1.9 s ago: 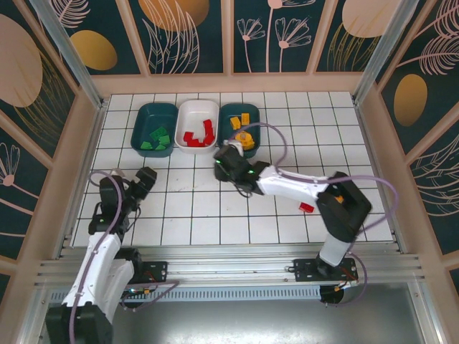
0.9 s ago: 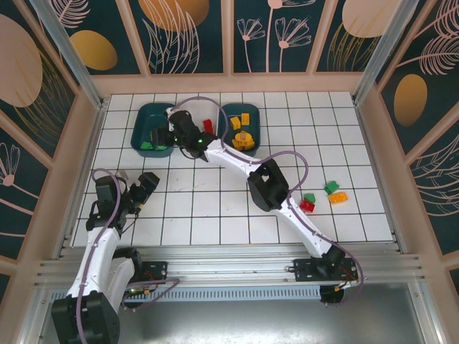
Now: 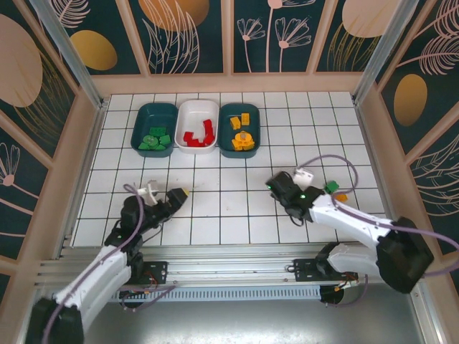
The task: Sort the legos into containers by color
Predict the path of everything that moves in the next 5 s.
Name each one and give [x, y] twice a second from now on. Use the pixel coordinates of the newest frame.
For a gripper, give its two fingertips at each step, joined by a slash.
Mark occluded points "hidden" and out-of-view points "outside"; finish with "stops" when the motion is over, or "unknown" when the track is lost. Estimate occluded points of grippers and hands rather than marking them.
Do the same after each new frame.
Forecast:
robot's left gripper: [178, 202]/[188, 192] [214, 207]/[228, 201] [209, 201]/[223, 196] [185, 190]/[200, 181] [160, 194]/[172, 178] [164, 186]/[176, 173] [188, 199]/[200, 191] [197, 204]/[210, 196] [195, 202]/[209, 195] [190, 199]/[204, 191] [148, 192]/[160, 176]
robot's right gripper: [281, 187]/[301, 196] [303, 200]/[320, 212] [298, 201]/[307, 206] [274, 190]/[283, 193] [205, 141]/[214, 142] [204, 124]/[220, 125] [284, 170]/[303, 179] [304, 194]/[319, 204] [304, 192]/[314, 199] [304, 189]/[311, 194] [234, 160]/[243, 162]

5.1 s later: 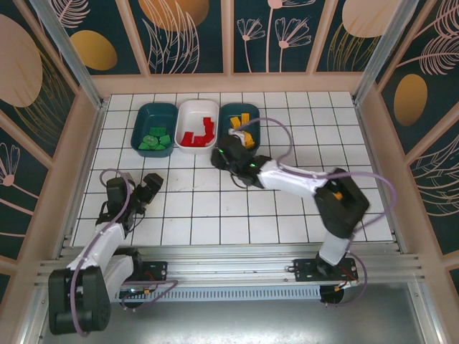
green lego brick: hidden hidden [331, 187] [330, 187] [329, 188] [322, 183] hidden hidden hidden [157, 145] [154, 145]
robot's left gripper: [149, 196]/[160, 179] [149, 198]/[160, 181] [155, 196]/[165, 181] [173, 199]/[181, 188] [179, 199]/[188, 189] [179, 198]/[189, 188] [177, 196]/[187, 187] [144, 198]/[155, 180] [143, 201]/[154, 182] [150, 200]/[160, 183] [155, 192]/[164, 179]
robot's right gripper: [217, 154]/[226, 155] [160, 126]/[168, 126] [170, 126]/[184, 126] [310, 162]/[326, 173] [328, 180]/[339, 189] [324, 175]/[332, 180] [310, 174]/[316, 178] [210, 138]/[217, 139] [166, 130]/[172, 130] [159, 127]/[171, 126] [266, 155]/[284, 162]

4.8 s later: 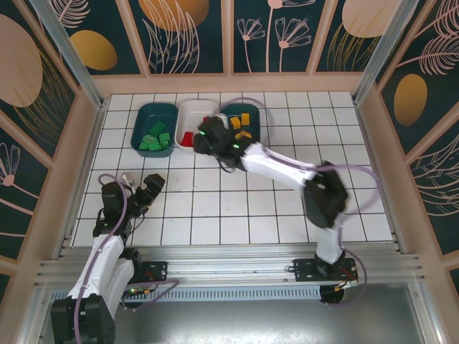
robot's left gripper: [153, 194]/[163, 179] [170, 197]/[180, 185] [172, 192]/[182, 181] [172, 192]/[183, 180] [173, 190]/[183, 177] [174, 187]/[184, 174] [164, 176]/[178, 163] [136, 165]/[155, 151] [120, 164]/[141, 150] [116, 176]/[142, 169] [122, 161]/[148, 156]
robot's right gripper: [199, 140]/[216, 140] [327, 185]/[342, 201] [329, 196]/[339, 211] [331, 200]/[336, 206] [283, 158]/[289, 162] [234, 126]/[243, 129] [207, 131]/[228, 134] [188, 160]/[212, 151] [185, 160]/[209, 139] [281, 135]/[306, 131] [309, 160]/[334, 163]

